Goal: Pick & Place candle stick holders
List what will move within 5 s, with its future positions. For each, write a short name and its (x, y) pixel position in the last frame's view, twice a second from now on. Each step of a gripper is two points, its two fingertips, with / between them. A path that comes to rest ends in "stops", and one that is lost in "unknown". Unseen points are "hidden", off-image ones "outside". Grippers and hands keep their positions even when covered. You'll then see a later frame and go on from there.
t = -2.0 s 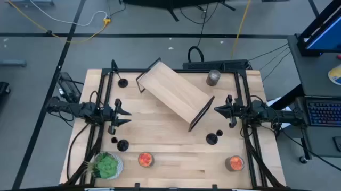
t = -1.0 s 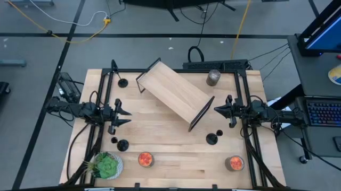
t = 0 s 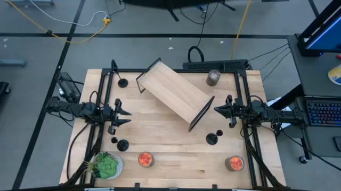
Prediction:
robot's left gripper: (132, 116)/(131, 121) (132, 116)/(131, 121) (132, 116)/(131, 121) (131, 107)/(131, 112) (124, 95)/(125, 100) (124, 94)/(125, 98) (119, 86)/(120, 89) (114, 74)/(118, 76) (120, 64)/(125, 66) (117, 69)/(122, 69) (112, 70)/(117, 69)

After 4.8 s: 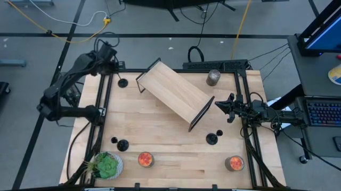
robot's left gripper: (111, 70)/(116, 70) (112, 69)/(117, 68) (114, 68)/(119, 66) (117, 70)/(121, 68) (115, 72)/(120, 70) (119, 74)/(123, 73) (117, 70)/(122, 68) (117, 71)/(121, 69) (118, 72)/(123, 70) (114, 73)/(118, 72) (117, 74)/(118, 73)

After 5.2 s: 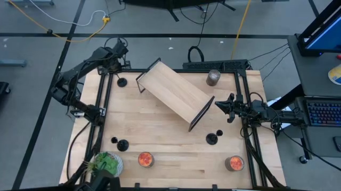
black candlestick holder: (118, 75) (119, 72) (125, 85) (131, 97) (137, 110) (142, 116) (149, 117) (154, 117) (161, 119) (167, 121) (168, 121)
robot's left gripper: (117, 74)/(118, 74) (117, 72)/(118, 72) (117, 79)/(117, 79) (129, 92)/(130, 92) (132, 105)/(132, 105) (138, 110)/(138, 111) (143, 111)/(143, 111) (147, 109)/(148, 110) (155, 112)/(155, 112) (159, 113)/(159, 114) (161, 113)/(161, 113)
robot's right gripper: (215, 104)/(215, 103) (217, 100)/(217, 100) (219, 99)/(219, 99) (215, 98)/(215, 98) (198, 102)/(198, 101) (177, 106)/(177, 106) (167, 115)/(167, 115) (164, 115)/(163, 109) (164, 113)/(163, 106) (160, 118)/(159, 111) (160, 118)/(158, 112)

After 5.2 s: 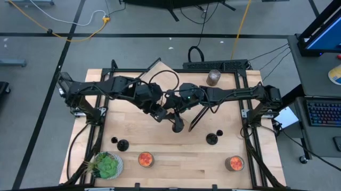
black candlestick holder: (169, 121) (170, 120) (170, 118) (169, 116) (167, 113) (173, 104) (185, 93) (194, 85) (198, 89) (200, 92) (200, 92)
robot's left gripper: (162, 113)/(162, 114) (163, 113)/(163, 114) (163, 113)/(164, 114) (163, 111)/(167, 115) (156, 96)/(160, 100) (145, 86)/(149, 90) (144, 89)/(148, 92) (147, 91)/(150, 94) (152, 90)/(155, 93) stops
robot's right gripper: (159, 118)/(158, 112) (159, 116)/(159, 115) (159, 116)/(159, 115) (159, 115)/(159, 114) (158, 112)/(158, 112) (164, 87)/(164, 86) (175, 77)/(175, 76) (190, 75)/(190, 75) (196, 83)/(197, 82) stops

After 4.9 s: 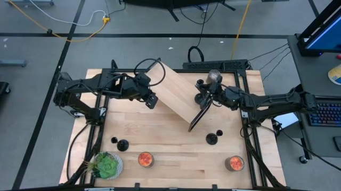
robot's left gripper: (152, 90)/(155, 93) (152, 90)/(155, 93) (152, 90)/(155, 93) (152, 90)/(155, 93) (152, 90)/(155, 93) (152, 90)/(155, 93) (158, 93)/(161, 97) (165, 103)/(167, 107) (149, 106)/(150, 109) (139, 107)/(140, 111) (139, 108)/(140, 111)
robot's right gripper: (195, 85)/(196, 84) (195, 86)/(196, 85) (195, 87)/(196, 86) (195, 89)/(197, 86) (195, 89)/(199, 84) (201, 90)/(205, 84) (208, 95)/(211, 90) (210, 105)/(212, 100) (212, 107)/(213, 103) (216, 127)/(214, 124) (214, 131)/(213, 128)

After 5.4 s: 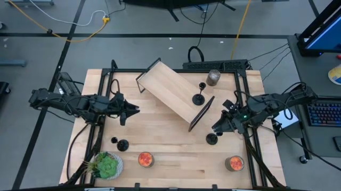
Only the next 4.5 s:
robot's right gripper: (214, 131)/(212, 128) (211, 125)/(210, 122) (212, 123)/(212, 120) (219, 126)/(222, 122) (221, 130)/(224, 126) (220, 131)/(224, 126) (220, 132)/(224, 127) (219, 133)/(223, 128) (218, 134)/(222, 129) (217, 135)/(221, 131)

